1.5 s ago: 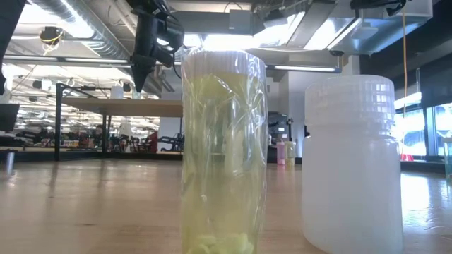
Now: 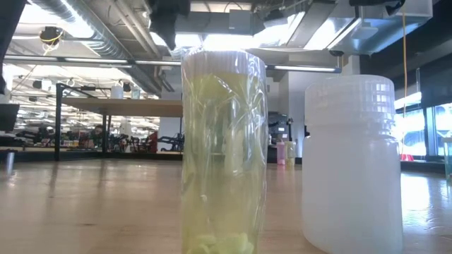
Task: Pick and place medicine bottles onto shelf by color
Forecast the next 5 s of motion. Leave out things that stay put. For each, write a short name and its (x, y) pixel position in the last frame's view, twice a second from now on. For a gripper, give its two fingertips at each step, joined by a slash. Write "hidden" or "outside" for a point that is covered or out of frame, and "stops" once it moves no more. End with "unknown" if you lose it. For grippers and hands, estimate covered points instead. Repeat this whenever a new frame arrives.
robot's left gripper: (174, 49)/(175, 46) (173, 11)/(175, 5) outside outside outside (134, 2)/outside (148, 30)/(145, 19) (172, 75)/(173, 70) (176, 93)/(178, 91) (174, 98)/(176, 94) (179, 111)/(184, 107)
robot's right gripper: (349, 1)/(348, 2) outside outside outside outside outside outside outside outside stops

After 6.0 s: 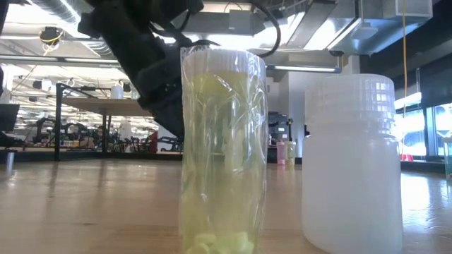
small yellow medicine bottle: hidden hidden hidden (182, 95) (165, 72) (151, 41) (150, 27) (156, 39) (160, 56) (165, 74) (167, 79)
robot's left gripper: (198, 150)/(204, 150) (199, 150)/(203, 151) (200, 150)/(202, 151) (195, 116)/(198, 113) (167, 62)/(170, 57) (158, 36)/(160, 31) (158, 23)/(161, 21) (157, 48)/(161, 47) (162, 66)/(167, 66) (165, 73)/(171, 73) (167, 78)/(173, 78)

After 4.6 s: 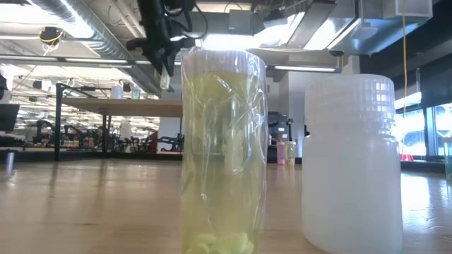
small yellow medicine bottle: (166, 77) (165, 79) (161, 80) (162, 79) (163, 78) (161, 79) (160, 84) (158, 87) stops
robot's left gripper: (166, 77)/(172, 77) (167, 78)/(172, 78) (162, 79)/(167, 80) (162, 79)/(168, 79) (162, 76)/(168, 77) (159, 84)/(166, 84) (156, 92)/(162, 93) stops

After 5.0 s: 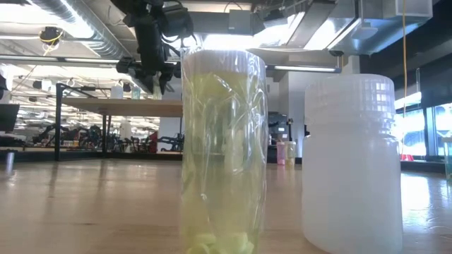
robot's left gripper: (155, 94)/(163, 94) (154, 94)/(164, 95) (153, 94)/(165, 95) (152, 86)/(163, 87) (156, 67)/(166, 67) (154, 67)/(164, 64) (157, 87)/(167, 86) (154, 93)/(163, 93) (154, 96)/(163, 96) (160, 102)/(169, 103) (163, 99)/(172, 99)

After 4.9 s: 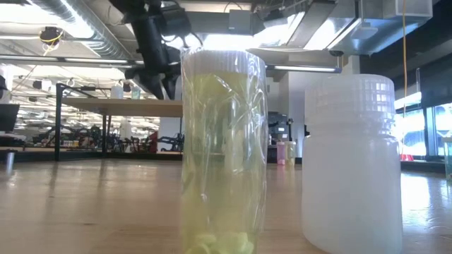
robot's left gripper: (164, 102)/(173, 101) (155, 67)/(162, 64) (121, 26)/(121, 15) outside outside outside outside outside outside outside outside

